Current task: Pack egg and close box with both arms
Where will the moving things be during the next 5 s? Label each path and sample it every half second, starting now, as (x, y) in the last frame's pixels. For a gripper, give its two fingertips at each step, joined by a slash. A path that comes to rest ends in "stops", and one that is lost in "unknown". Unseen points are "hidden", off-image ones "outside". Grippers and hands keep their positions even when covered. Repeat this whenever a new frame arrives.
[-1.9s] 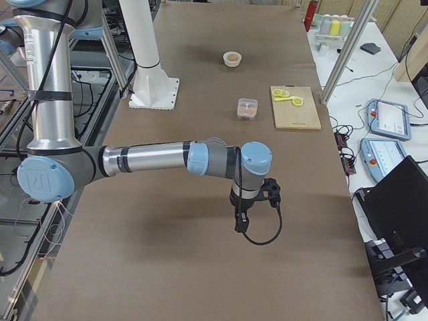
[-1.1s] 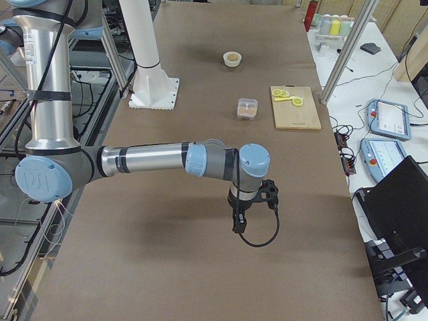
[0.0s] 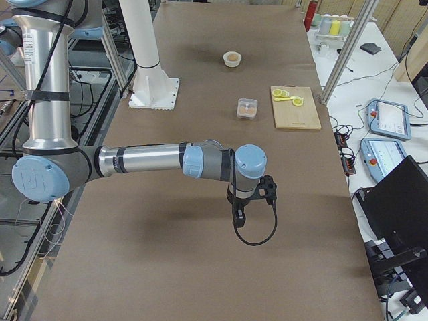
robot's left gripper: outside outside outside outside outside (242, 11)/(242, 16) (239, 35)/(239, 41) (234, 49)/(234, 55) (233, 53)/(233, 58) stops
robot's right gripper: (233, 199)/(236, 223) (233, 197)/(236, 221) (230, 201)/(234, 224) (227, 201)/(231, 225) (229, 199)/(233, 223) (230, 195)/(235, 218) stops

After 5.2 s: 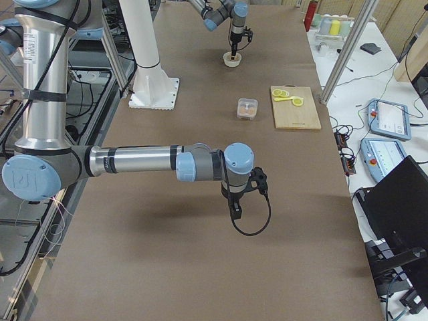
brown egg: (232, 58) (232, 58) (232, 58) (234, 58) (237, 59) (240, 60) (244, 70) (248, 79) (253, 87) (257, 91) (256, 90)
robot's left gripper: (232, 56)/(232, 61) (233, 57)/(232, 62) (233, 57)/(232, 62) (233, 58)/(232, 62) (234, 56)/(233, 60) (241, 59)/(241, 62) (251, 69)/(250, 72) (253, 80)/(252, 84) (254, 88)/(252, 90) (259, 90)/(256, 92) (258, 89)/(254, 92)

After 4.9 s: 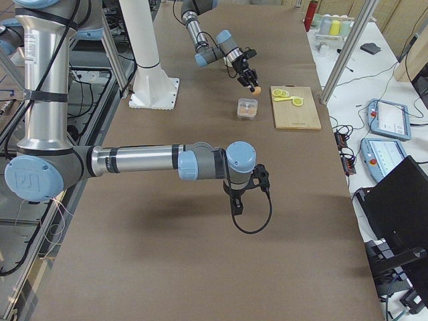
brown egg: (256, 90) (254, 91) (251, 95) (247, 99) (246, 103) (245, 106) hidden hidden hidden hidden (245, 106)
robot's left gripper: (258, 89)/(254, 92) (257, 89)/(253, 93) (252, 95)/(247, 99) (248, 98)/(244, 102) (247, 98)/(243, 102) (249, 95)/(240, 102) (255, 90)/(249, 95) (263, 74)/(262, 76) (270, 45)/(269, 49) (265, 22)/(266, 27) (260, 8)/(261, 12)
robot's right gripper: (230, 188)/(235, 210) (230, 188)/(234, 210) (230, 188)/(234, 210) (230, 187)/(234, 210) (230, 187)/(234, 209) (230, 186)/(234, 209) (240, 177)/(244, 199) (256, 148)/(259, 167) (260, 122)/(262, 138) (251, 113)/(253, 126) (251, 118)/(251, 122)

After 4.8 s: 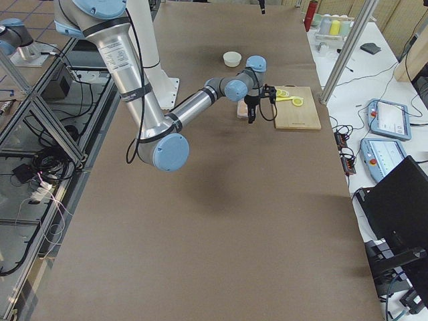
robot's left gripper: (263, 12)/(263, 17) (258, 6)/(259, 10) (257, 6)/(258, 10) (256, 7)/(257, 10) (249, 7)/(250, 10) (244, 8)/(245, 12) (241, 5)/(241, 10) outside/(237, 3) outside stops
robot's right gripper: (250, 116)/(250, 124) (253, 116)/(253, 116) (252, 104)/(252, 104) (256, 101)/(256, 101) (266, 126)/(266, 126) (256, 173)/(256, 173) (251, 196)/(253, 207) (248, 200)/(253, 221) (248, 199)/(253, 221) (246, 201)/(251, 223) (245, 201)/(249, 223)

